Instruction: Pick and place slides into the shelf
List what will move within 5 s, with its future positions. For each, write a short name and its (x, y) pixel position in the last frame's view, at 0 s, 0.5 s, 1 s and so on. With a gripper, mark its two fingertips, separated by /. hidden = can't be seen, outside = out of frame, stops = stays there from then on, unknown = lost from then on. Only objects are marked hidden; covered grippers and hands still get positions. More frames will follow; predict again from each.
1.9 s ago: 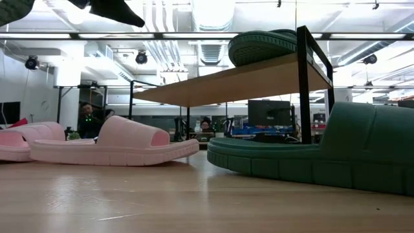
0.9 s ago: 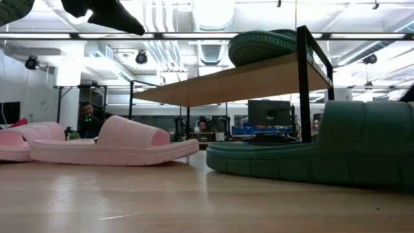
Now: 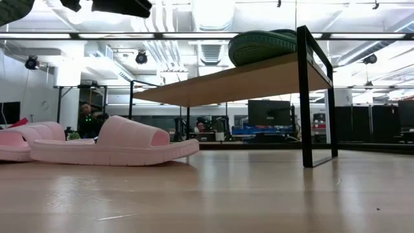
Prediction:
dark green slide: hidden (204, 0) (201, 0) (199, 0) (195, 0) (176, 0) (165, 0) hidden hidden hidden hidden
robot's left gripper: (152, 5)/(151, 12) outside outside outside outside outside outside outside outside outside outside

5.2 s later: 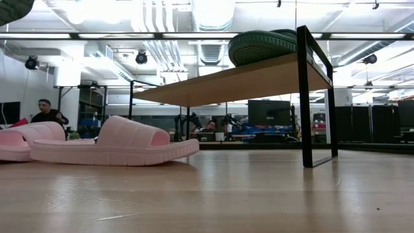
dark green slide: hidden hidden hidden hidden hidden (223, 0) (217, 0) (215, 0) (212, 2) (200, 7) (202, 23)

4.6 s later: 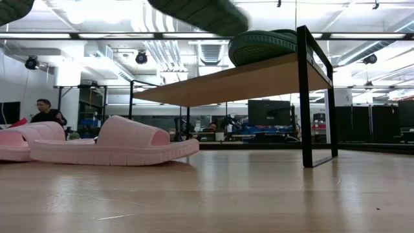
dark green slide: (198, 8) (203, 27) (208, 47) (218, 55) (222, 57) (225, 56) (228, 55) (232, 58) stops
dark green slide: (269, 49) (269, 49) (269, 49) (269, 49) (275, 47) (280, 46) (283, 45) stops
robot's left gripper: outside outside (207, 28)/(207, 28) (219, 48)/(219, 48) (229, 47)/(229, 47) (234, 40)/(234, 40) (235, 41)/(235, 41) (233, 35)/(235, 46) (220, 7)/(222, 19) outside (155, 18)/(153, 11)

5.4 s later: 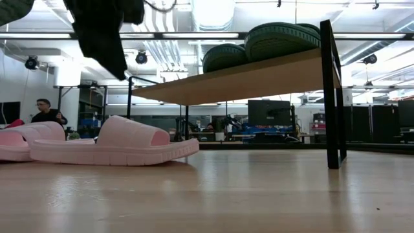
pink slide: (116, 145) (119, 145) (122, 145) (125, 145) (134, 145) (142, 145) (160, 137) (153, 67) (152, 11) (152, 0) (148, 0)
robot's left gripper: (127, 77)/(128, 69) (111, 117)/(116, 111) (120, 123)/(127, 116) (134, 115)/(139, 104) (144, 121)/(150, 107) (151, 126)/(159, 114) (160, 112)/(161, 111) (132, 40)/(132, 40) outside outside outside

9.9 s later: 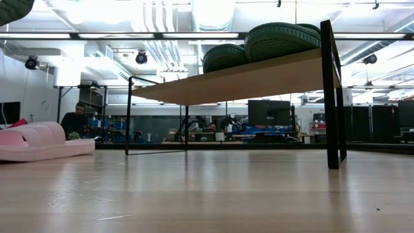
pink slide: hidden hidden hidden hidden (179, 47) (171, 67) (171, 73) stops
robot's left gripper: outside outside outside (162, 3)/(162, 6) (157, 33)/(157, 36) (153, 58)/(153, 61) (154, 69)/(154, 72) (158, 63)/(158, 81) (147, 55)/(142, 68) (96, 59)/(86, 56) (61, 90)/(47, 87)

